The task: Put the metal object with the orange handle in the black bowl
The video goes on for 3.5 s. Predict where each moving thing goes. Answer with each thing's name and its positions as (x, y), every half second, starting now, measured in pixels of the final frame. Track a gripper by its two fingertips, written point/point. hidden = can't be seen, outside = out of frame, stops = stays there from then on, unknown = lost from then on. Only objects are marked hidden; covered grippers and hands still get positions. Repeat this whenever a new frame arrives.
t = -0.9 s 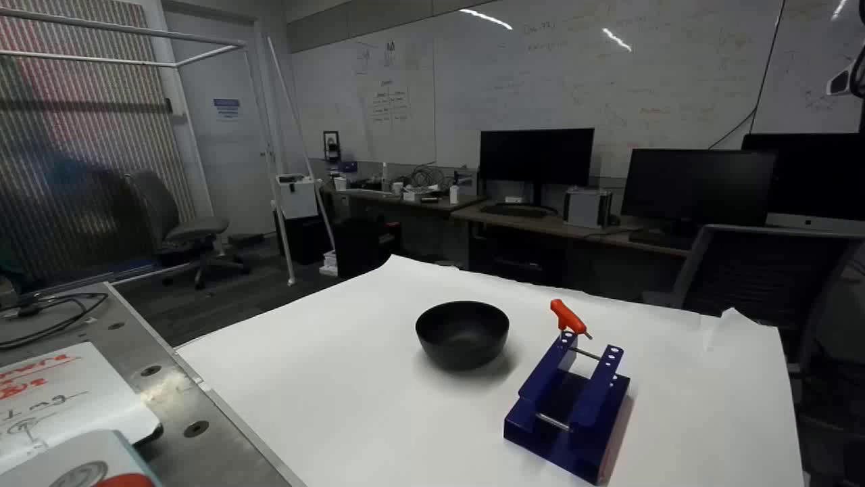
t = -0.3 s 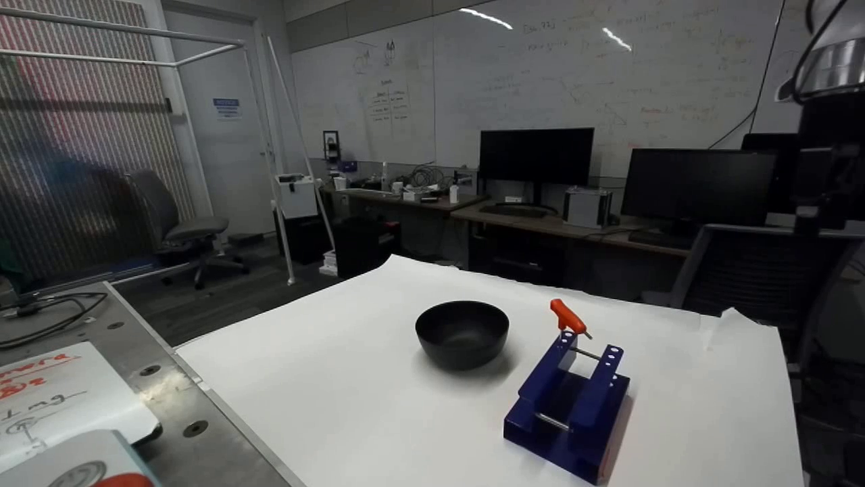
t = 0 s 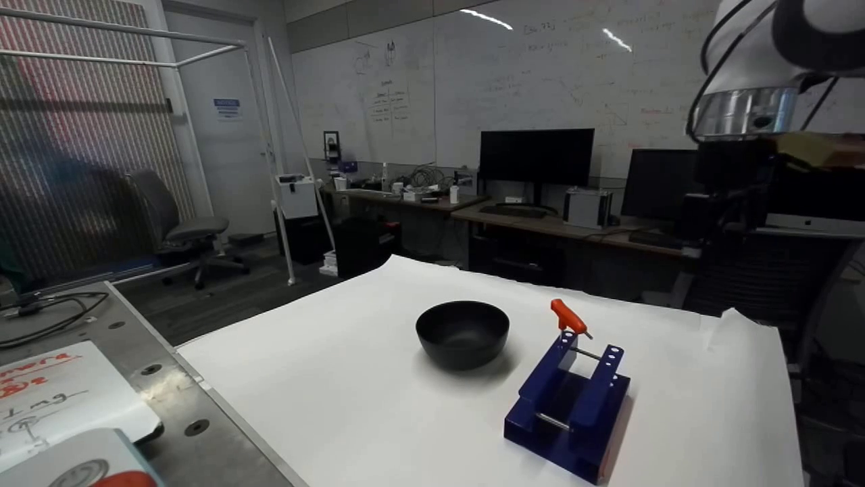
orange-handled hex key: (566, 321) (566, 321) (566, 321) (572, 323) (577, 296) (574, 272) (536, 295) (506, 314)
gripper: (725, 265)/(692, 277) (642, 305)/(602, 322) (604, 311)/(562, 327) (579, 321)/(554, 331) (577, 316)/(567, 319) (573, 255)/(562, 256) (528, 252)/(518, 249) (501, 324)/(491, 322)

